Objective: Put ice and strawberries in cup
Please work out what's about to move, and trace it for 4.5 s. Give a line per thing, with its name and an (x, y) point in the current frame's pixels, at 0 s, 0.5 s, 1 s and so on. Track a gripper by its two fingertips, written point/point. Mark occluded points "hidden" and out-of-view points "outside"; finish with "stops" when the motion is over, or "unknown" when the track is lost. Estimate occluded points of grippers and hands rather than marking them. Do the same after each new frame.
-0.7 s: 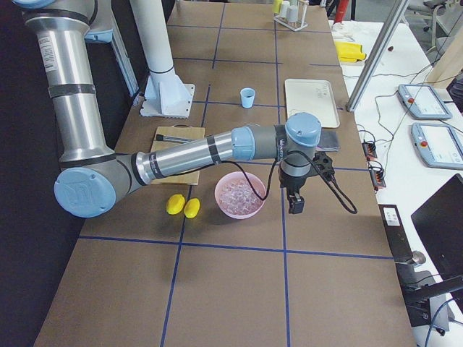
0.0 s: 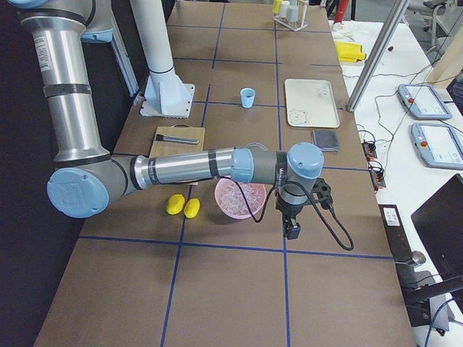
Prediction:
robot's right gripper: (279, 209)/(287, 234) (274, 215)/(280, 241) (270, 217)/(277, 243) (269, 217)/(276, 242) (270, 216)/(277, 241) (272, 212)/(280, 237) (269, 206)/(278, 231) (264, 201)/(272, 225) stops

